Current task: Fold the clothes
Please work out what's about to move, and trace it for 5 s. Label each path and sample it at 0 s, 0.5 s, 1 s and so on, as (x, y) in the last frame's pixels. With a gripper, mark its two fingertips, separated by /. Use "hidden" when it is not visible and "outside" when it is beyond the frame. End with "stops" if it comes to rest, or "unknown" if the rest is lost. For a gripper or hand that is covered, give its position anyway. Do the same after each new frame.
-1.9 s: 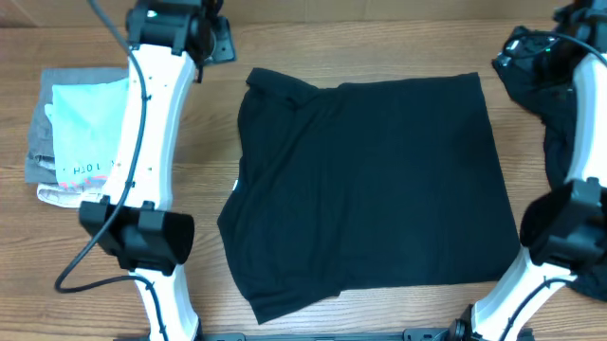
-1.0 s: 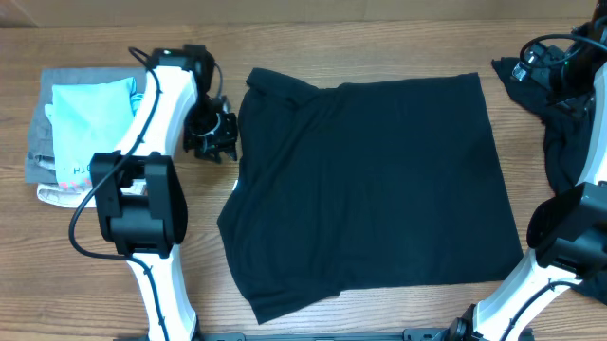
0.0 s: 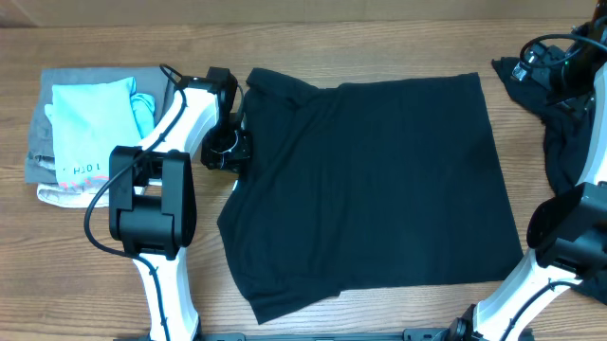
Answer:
robot's left gripper: (240, 172)/(241, 172) (243, 170)/(243, 170) (247, 165)/(247, 164) (253, 164)/(253, 164) (225, 173)/(225, 173) (209, 171)/(209, 171) (233, 117)/(233, 117) (254, 103)/(254, 103) (267, 84)/(271, 82) (263, 91)/(275, 82) (262, 95)/(273, 85)

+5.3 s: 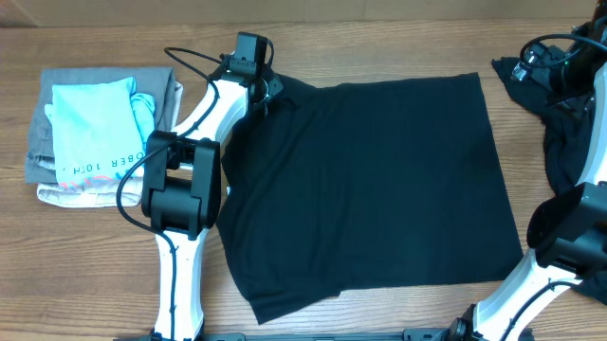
robot's left gripper: (262, 95)/(273, 86) (274, 83)/(280, 79) (274, 80)/(280, 75) (269, 84)/(275, 79) (265, 84)/(275, 77) (265, 84)/(274, 76) (271, 84)/(274, 81) (277, 71)/(280, 68) (276, 55)/(279, 52) (282, 41)/(285, 39) (281, 33)/(281, 33)

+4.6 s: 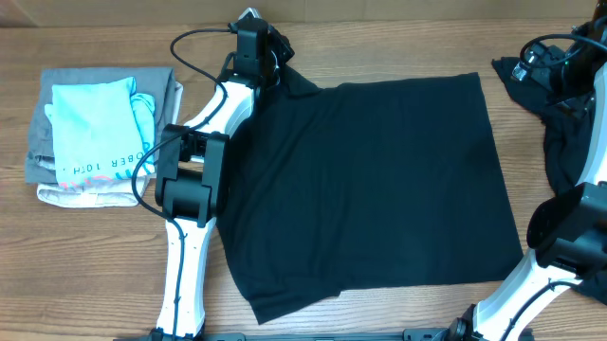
robot's left gripper: (283, 41)/(285, 39) (273, 28)/(273, 28) (295, 88)/(296, 88) (294, 96)/(294, 96) (293, 96)/(293, 96) (293, 94)/(293, 94) (287, 98)/(287, 98) stops

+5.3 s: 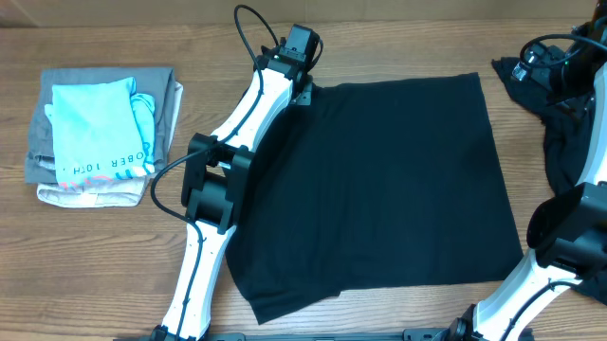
robot's left gripper: (286, 93)/(286, 93) (293, 67)/(295, 67) (294, 56)/(305, 55) (212, 48)/(227, 45) (245, 120)/(246, 120) (228, 122)/(229, 122) (208, 95)/(211, 95) (197, 62)/(199, 61) (239, 76)/(239, 76) (272, 137)/(272, 137) (251, 225)/(251, 225)

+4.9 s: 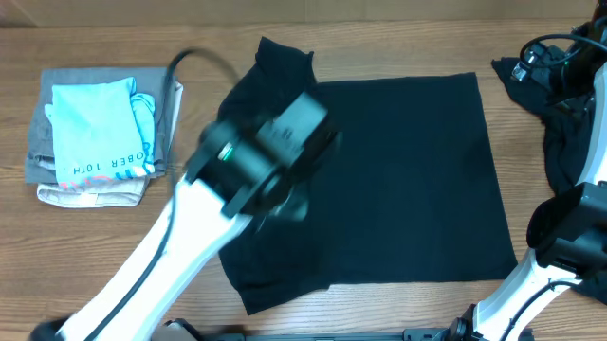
robot's left gripper: (272, 199)/(272, 199) (242, 304)/(242, 304) (240, 322)/(257, 317) (243, 309)/(259, 305) (241, 311)/(257, 307) (247, 307)/(256, 305) (258, 306)/(258, 306) (257, 266)/(257, 266) (248, 225)/(248, 225) (254, 211)/(254, 211) (253, 210)/(253, 210)

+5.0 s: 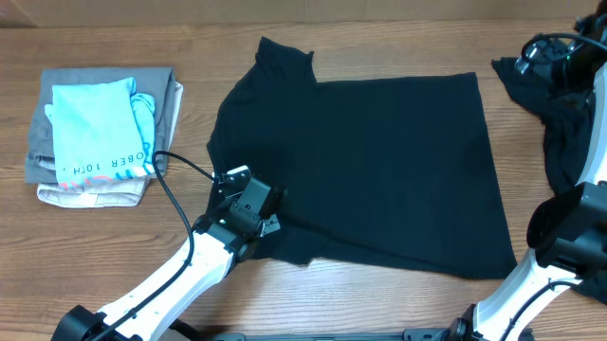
robot's left gripper: (253, 211)/(253, 211) (236, 205)/(236, 205) (237, 206)/(238, 206) (239, 208)/(241, 207) (241, 209)/(244, 208) (243, 208)/(246, 207) (249, 212)/(249, 212) (248, 224)/(252, 223) (239, 226)/(256, 226) (240, 240)/(255, 241) (237, 244)/(256, 245)
robot's right gripper: (517, 66)/(558, 93) (520, 116)/(556, 145) (516, 166)/(551, 198) (507, 231)/(524, 267) (499, 254)/(513, 291) (490, 255)/(501, 284) (501, 266)/(501, 267) (515, 257)/(515, 258) stops

